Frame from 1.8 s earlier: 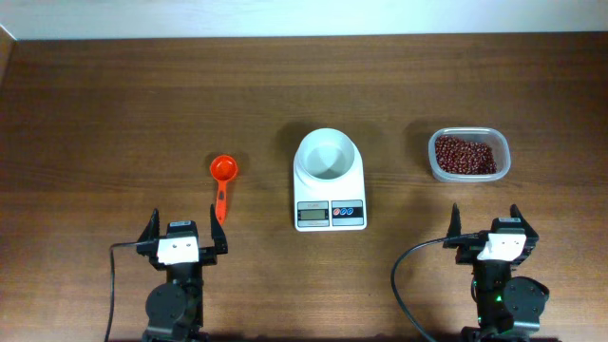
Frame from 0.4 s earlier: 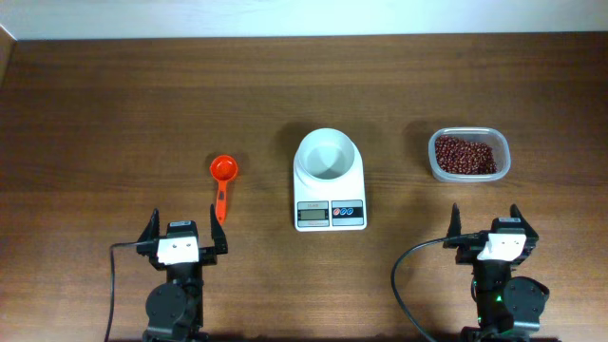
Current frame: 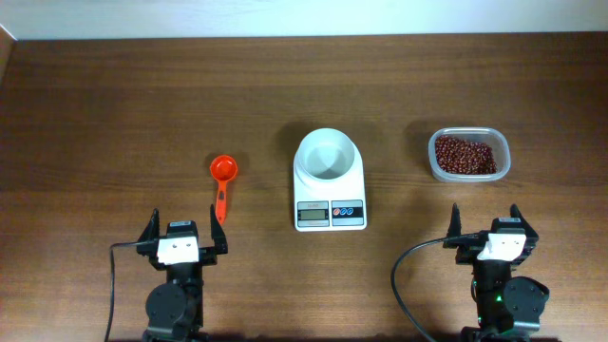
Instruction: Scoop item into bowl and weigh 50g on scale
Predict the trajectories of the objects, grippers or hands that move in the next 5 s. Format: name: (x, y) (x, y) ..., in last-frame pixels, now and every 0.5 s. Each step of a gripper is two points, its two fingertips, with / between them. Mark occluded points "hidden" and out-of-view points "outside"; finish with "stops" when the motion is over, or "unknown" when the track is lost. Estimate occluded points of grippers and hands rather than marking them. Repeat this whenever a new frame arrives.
robot's left gripper: (158, 211)/(211, 206) (158, 211)/(211, 206) (158, 211)/(211, 206) (158, 211)/(211, 206) (169, 212)/(221, 213) (186, 156)/(239, 164) (233, 190)/(236, 190) (223, 186)/(234, 187) (218, 190)/(234, 191) (214, 188)/(243, 188) (224, 183)/(236, 183)

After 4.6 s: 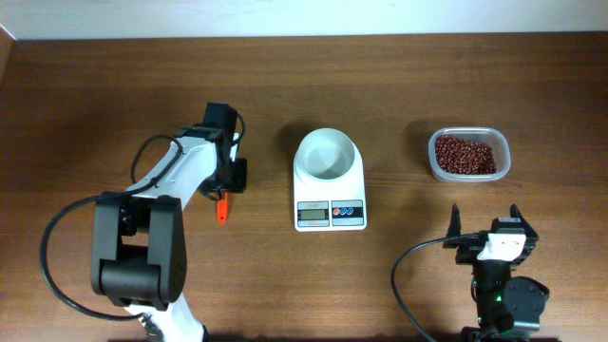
orange measuring scoop: (224, 181) (226, 178) (228, 174) (230, 171) (223, 143) (237, 141) (247, 143) (255, 143) (263, 144) (280, 144) (280, 143)
robot's left gripper: (219, 188)/(238, 188) (224, 183)/(236, 183) (224, 181)/(237, 180) (227, 179)/(235, 179) (226, 154)/(232, 151) (245, 147)/(248, 141) (253, 150)/(256, 144) (263, 152)/(265, 145) (268, 153)/(270, 146) (289, 154)/(290, 147) (289, 155)/(290, 146)
robot's right gripper: (457, 206)/(510, 206) (457, 206)/(510, 206) (457, 206)/(510, 206) (457, 206)/(510, 206) (457, 206)/(510, 206) (465, 204)/(520, 207) (447, 196)/(502, 182) (403, 137)/(414, 131) (281, 168)/(309, 156) (275, 162)/(299, 154) (283, 158)/(285, 157)

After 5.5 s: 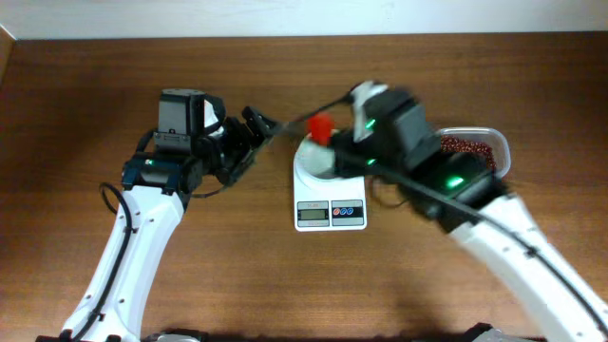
orange measuring scoop: (329, 132) (470, 145) (483, 155) stops
robot's left gripper: (253, 159)/(279, 125) (237, 150)/(274, 130) (235, 151)/(272, 132) (234, 152)/(271, 133) (233, 151)/(268, 134) (287, 158)/(287, 158) (346, 177)/(346, 177) (364, 196)/(364, 196) (352, 207)/(352, 207) (338, 204)/(338, 204) (338, 207)/(338, 207)
robot's right gripper: (335, 142)/(335, 142) (486, 157)/(487, 157) (486, 151)/(486, 151) (475, 148)/(495, 150) (478, 145)/(492, 146) (463, 143)/(507, 148) stops

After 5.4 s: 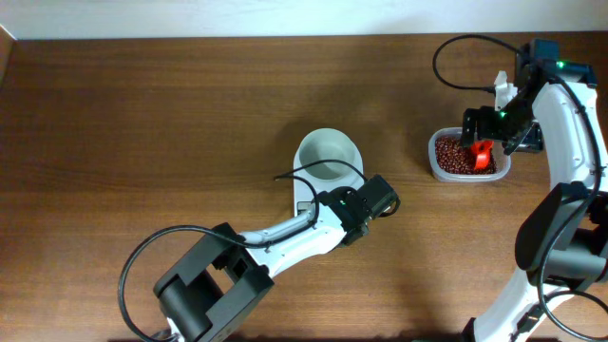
robot's left gripper: (340, 212)/(340, 212) (339, 212)/(339, 212) (339, 213)/(339, 213) (338, 212)/(338, 212) (342, 187)/(342, 187) (145, 88)/(145, 88) (120, 131)/(120, 131) (166, 160)/(166, 160) (262, 211)/(262, 211) (292, 202)/(292, 202) (299, 226)/(299, 226)

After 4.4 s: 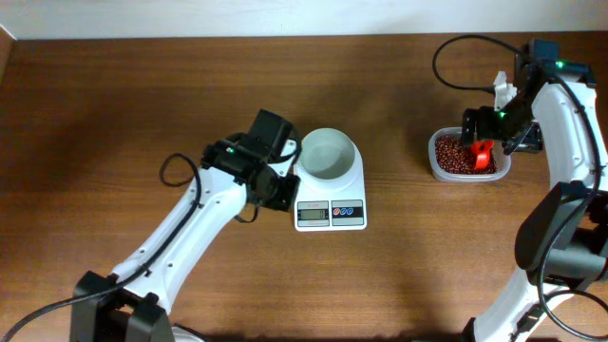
robot's left gripper: (283, 197)/(283, 197) (302, 221)/(302, 221) (290, 225)/(305, 231) (274, 230)/(312, 245) (277, 224)/(320, 241) (283, 226)/(325, 245) stops
robot's right gripper: (463, 143)/(507, 149) (463, 143)/(507, 149) (463, 143)/(507, 149) (463, 143)/(507, 149) (463, 143)/(507, 149) (463, 143)/(507, 149) (463, 143)/(507, 149) (468, 139)/(505, 143) (473, 146)/(492, 149) (476, 148)/(481, 149) (483, 148)/(484, 148)

